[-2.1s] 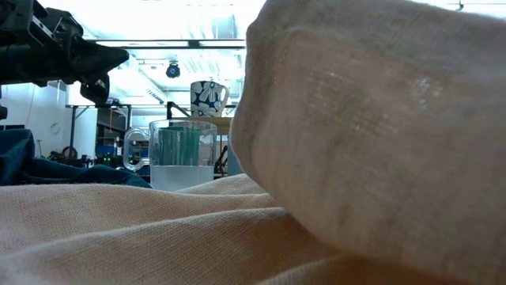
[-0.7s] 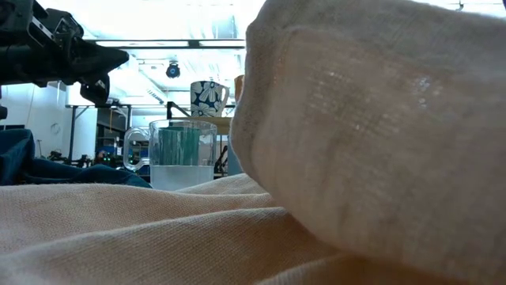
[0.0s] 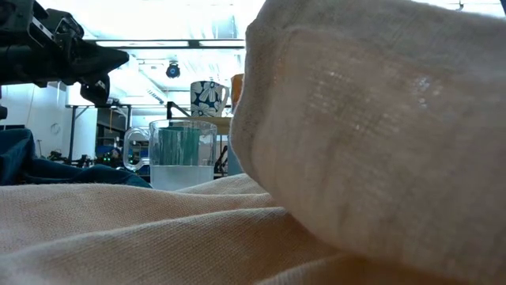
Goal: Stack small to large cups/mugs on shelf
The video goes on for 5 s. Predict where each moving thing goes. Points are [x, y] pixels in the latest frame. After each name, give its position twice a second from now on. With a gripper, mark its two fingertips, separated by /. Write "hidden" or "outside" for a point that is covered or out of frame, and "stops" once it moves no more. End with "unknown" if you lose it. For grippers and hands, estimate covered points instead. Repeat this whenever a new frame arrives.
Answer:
orange cup: [247, 92] [246, 93] [243, 96] [240, 100] stops

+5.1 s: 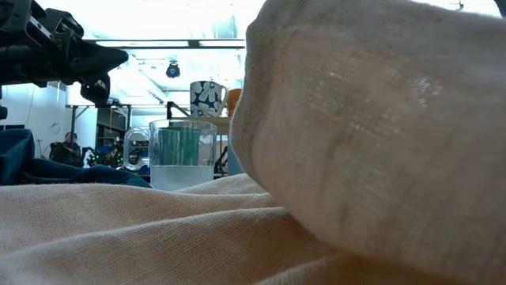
left gripper: [127, 54]/[127, 59] [123, 36]/[123, 40] [118, 27]/[118, 32] [112, 13]/[112, 19] [113, 14]/[113, 20] [116, 14]/[116, 19] [117, 10]/[117, 15] [117, 6]/[117, 11] [117, 4]/[117, 9] [115, 0]/[116, 5] outside

